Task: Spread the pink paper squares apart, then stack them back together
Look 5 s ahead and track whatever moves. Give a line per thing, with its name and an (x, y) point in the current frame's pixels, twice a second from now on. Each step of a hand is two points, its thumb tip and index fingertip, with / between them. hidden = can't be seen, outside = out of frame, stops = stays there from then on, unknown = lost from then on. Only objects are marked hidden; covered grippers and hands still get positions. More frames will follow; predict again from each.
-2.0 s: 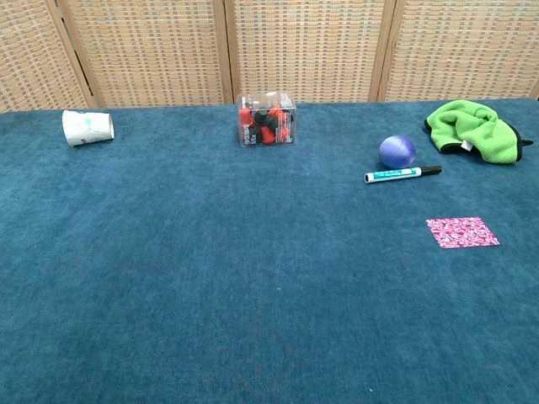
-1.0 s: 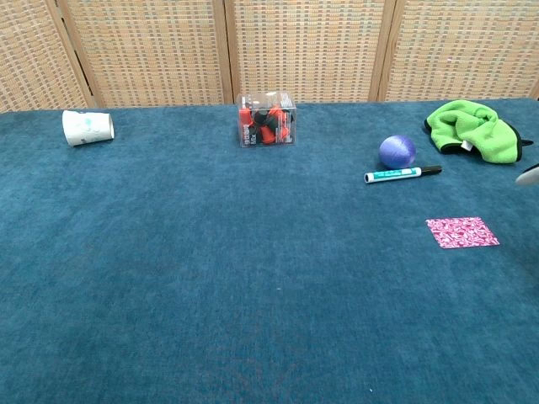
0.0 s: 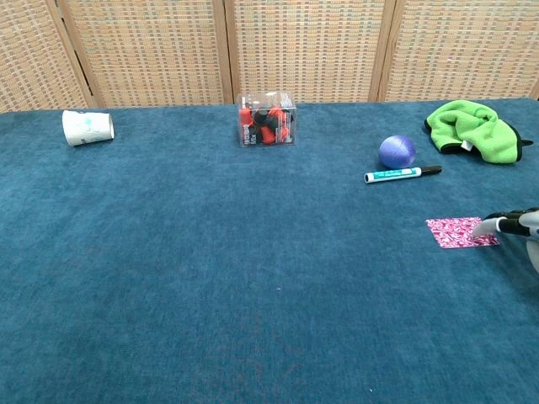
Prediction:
pink patterned paper square: (462, 232) (456, 257) (448, 288) (446, 295) stops
pink patterned paper square: (462, 232) (457, 246) (457, 246) (455, 245) (439, 242) (404, 240) (368, 239) (354, 239) stops
five-fingered robot hand: (537, 274)/(472, 235) (537, 301)/(467, 263) (537, 300)/(456, 254) (523, 285)/(450, 252) (482, 269)/(429, 258) (439, 270)/(392, 252) (394, 279)/(353, 244) (376, 264)/(338, 210) (387, 240)/(355, 186) (437, 234)/(412, 192) (469, 242)/(440, 201)

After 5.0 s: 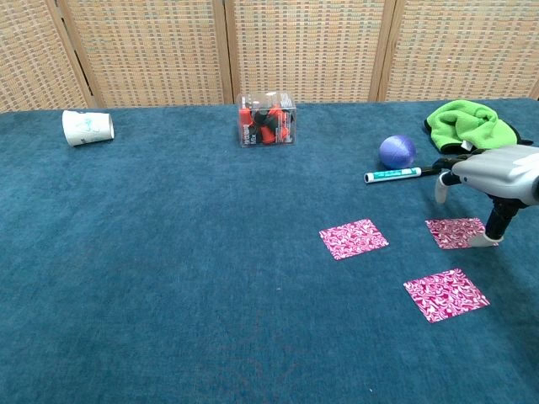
pink patterned paper square: (461, 233) (461, 233) (461, 233) (461, 233) (461, 233) (460, 233) (456, 229) (454, 228) (470, 246) (481, 277) (469, 287)
five-fingered robot hand: (469, 242)/(440, 201) (476, 249)/(450, 211) (474, 252)/(447, 216) (471, 252)/(446, 217) (469, 251)/(445, 217) (469, 251)/(444, 219) (467, 246)/(443, 214) (465, 240)/(443, 214) (485, 257)/(460, 231) (496, 289)/(468, 262) (482, 300)/(455, 270)

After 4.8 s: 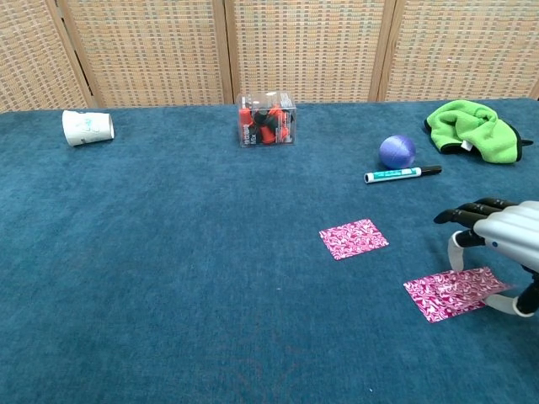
five-fingered robot hand: (486, 300)/(457, 270) (477, 300)/(451, 270) (477, 305)/(442, 263) (453, 268)/(418, 223) (399, 254)/(367, 216) (377, 254)/(347, 221) (368, 256)/(338, 225) (368, 258)/(338, 224) (364, 258)/(338, 226) (360, 252)/(337, 222) (363, 245)/(342, 217)

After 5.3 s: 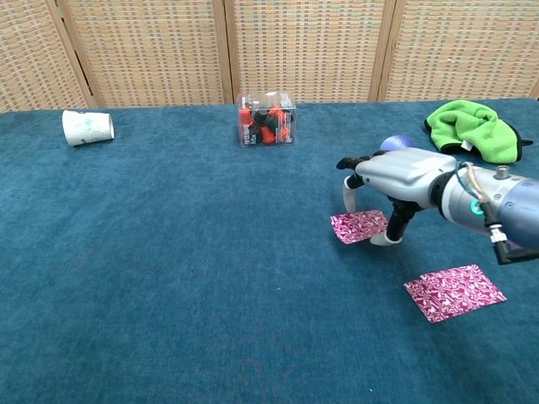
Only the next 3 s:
pink patterned paper square: (362, 226) (442, 232) (461, 263) (460, 276) (461, 283) stops
five-fingered robot hand: (371, 241)/(350, 212) (452, 249)/(428, 215) (472, 282)/(444, 245) (472, 297)/(442, 258) (473, 305)/(439, 261) (481, 294)/(442, 243) (489, 274)/(450, 219)

